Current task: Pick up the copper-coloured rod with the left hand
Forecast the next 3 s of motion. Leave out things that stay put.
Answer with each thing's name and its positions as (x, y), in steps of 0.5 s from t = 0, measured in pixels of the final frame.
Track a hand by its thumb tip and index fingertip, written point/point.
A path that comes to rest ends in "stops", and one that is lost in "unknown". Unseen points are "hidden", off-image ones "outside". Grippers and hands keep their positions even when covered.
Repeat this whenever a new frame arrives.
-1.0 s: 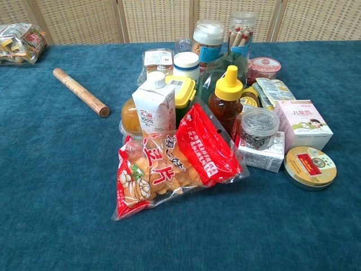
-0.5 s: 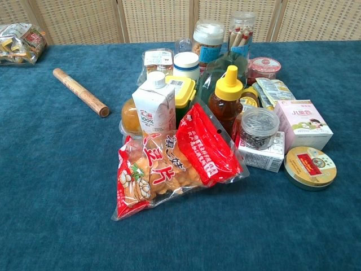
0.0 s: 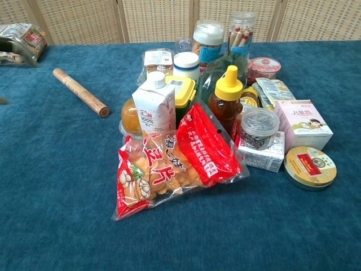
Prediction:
copper-coloured rod: (81, 93) (81, 93) (75, 95) (49, 108) (38, 92) (23, 55) (5, 0)
left robot hand: (8, 102)/(37, 66) (74, 106)/(98, 73) (85, 114)/(103, 89) (83, 115)/(92, 93) (71, 93)/(69, 67) (48, 37)/(35, 12) outside

